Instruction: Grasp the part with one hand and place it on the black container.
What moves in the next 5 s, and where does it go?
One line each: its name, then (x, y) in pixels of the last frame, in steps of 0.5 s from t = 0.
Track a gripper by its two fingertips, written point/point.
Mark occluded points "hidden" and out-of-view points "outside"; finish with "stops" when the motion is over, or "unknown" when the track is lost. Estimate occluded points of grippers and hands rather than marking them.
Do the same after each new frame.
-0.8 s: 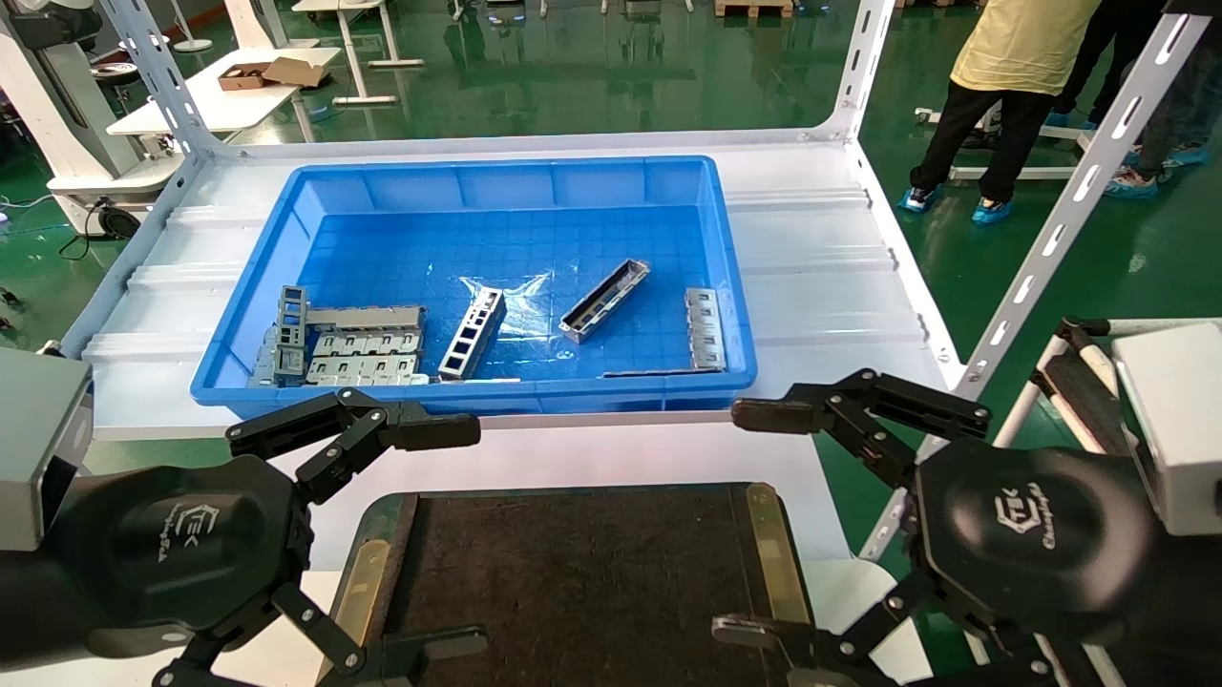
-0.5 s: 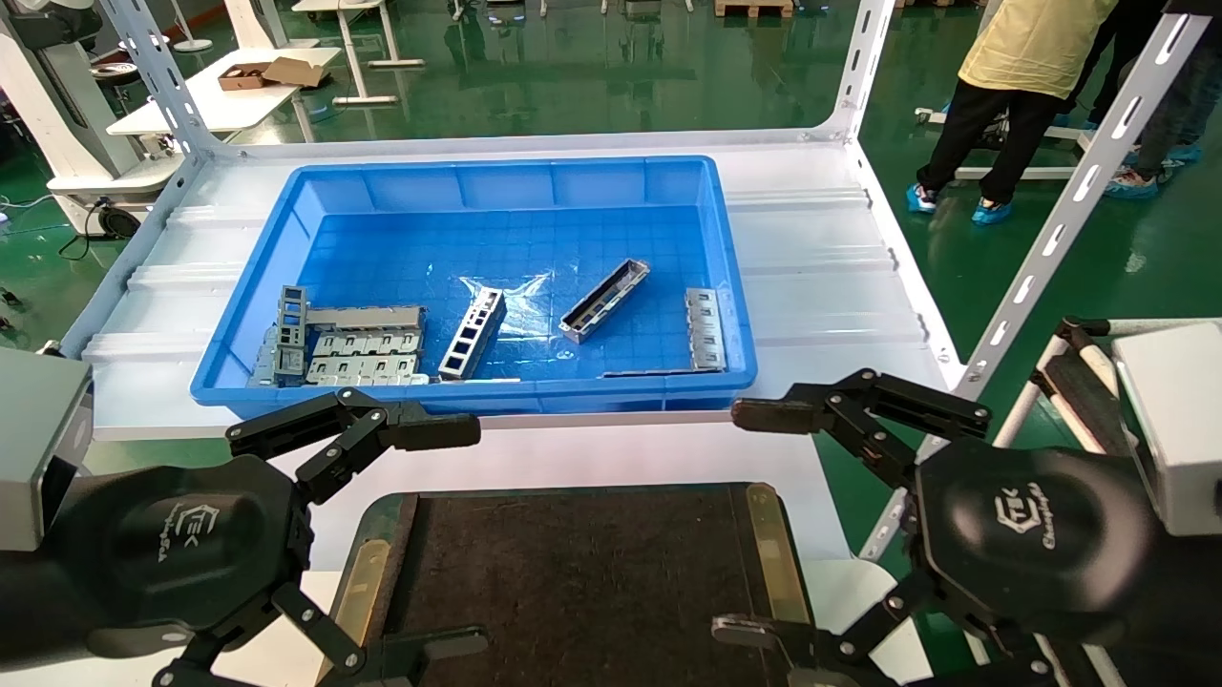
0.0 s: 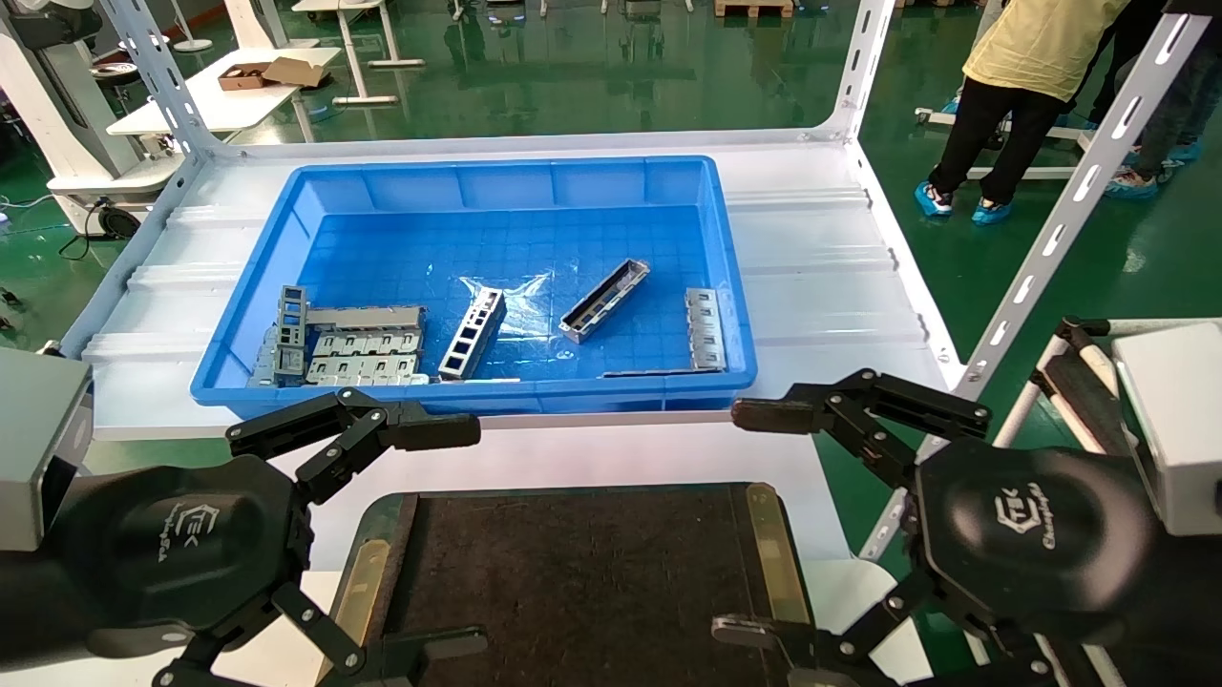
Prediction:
rectangular metal bracket: (605, 300) (605, 300) (605, 300) (605, 300) (605, 300) (605, 300) (605, 300) (601, 300) (608, 300) (634, 300) (661, 300)
robot's left gripper: (454, 625)/(454, 453) (465, 582)/(456, 427) (533, 443)/(501, 338) (584, 334)/(541, 264) (613, 302)/(567, 249) (608, 315)/(561, 269) (604, 332)/(558, 291) (595, 329)/(559, 298) (590, 304)/(572, 290) (611, 250)/(598, 240) (636, 339)/(626, 324)
robot's right gripper: (733, 631)/(733, 412) (733, 630)/(733, 412) (733, 630)/(733, 412) (733, 630)/(733, 412) (733, 630)/(733, 412) (733, 630)/(733, 412) (730, 625)/(730, 415) (711, 594)/(714, 434) (694, 544)/(697, 471) (691, 514)/(691, 498) (691, 511)/(691, 500)

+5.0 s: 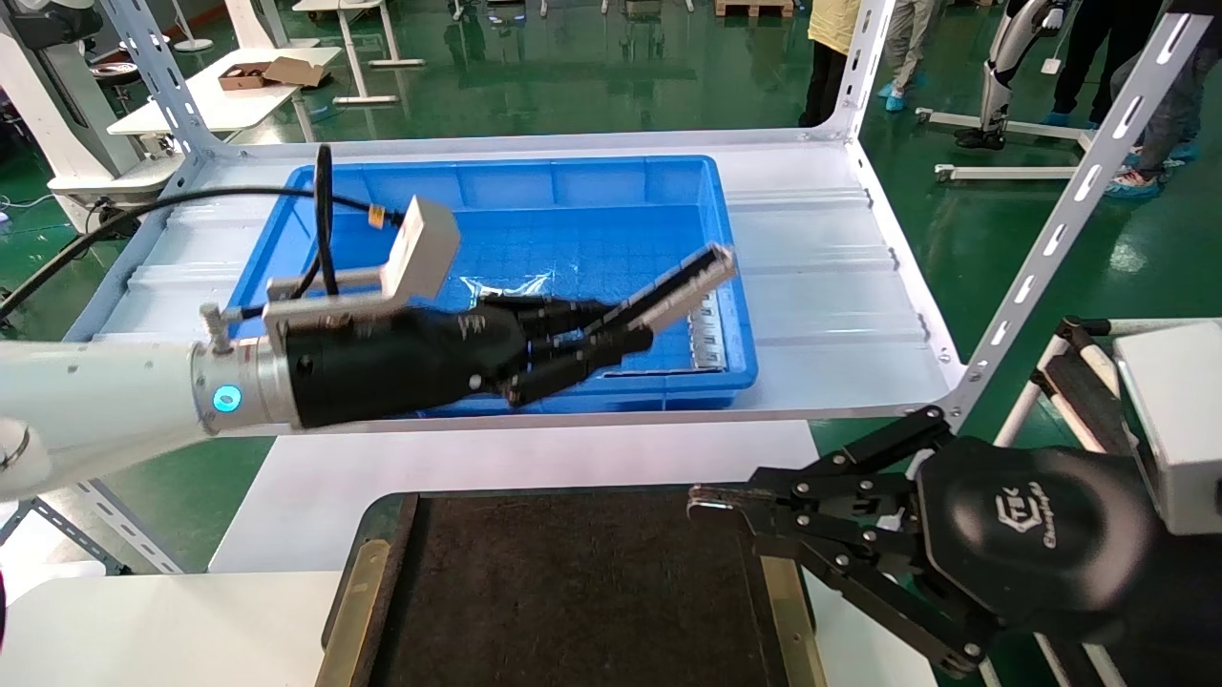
rectangular metal bracket: (661, 300) (666, 574) (607, 590) (566, 592) (568, 581) (573, 578) stops
robot's left gripper: (636, 339)/(626, 324) (648, 620)/(640, 597) (607, 683)/(595, 669) (567, 625)/(552, 621) (574, 604)/(559, 605) (578, 600)/(564, 602) (582, 601)/(562, 604) (594, 578)/(555, 584) (615, 567)/(561, 568) (624, 610)/(570, 590) (597, 673)/(550, 625)
robot's right gripper: (691, 511)/(691, 500) (691, 511)/(691, 500) (691, 511)/(691, 500) (690, 511)/(691, 500) (690, 511)/(691, 500) (690, 511)/(691, 500) (691, 521)/(692, 491) (698, 561)/(701, 457) (719, 609)/(721, 424) (732, 630)/(732, 413) (733, 631)/(733, 412)

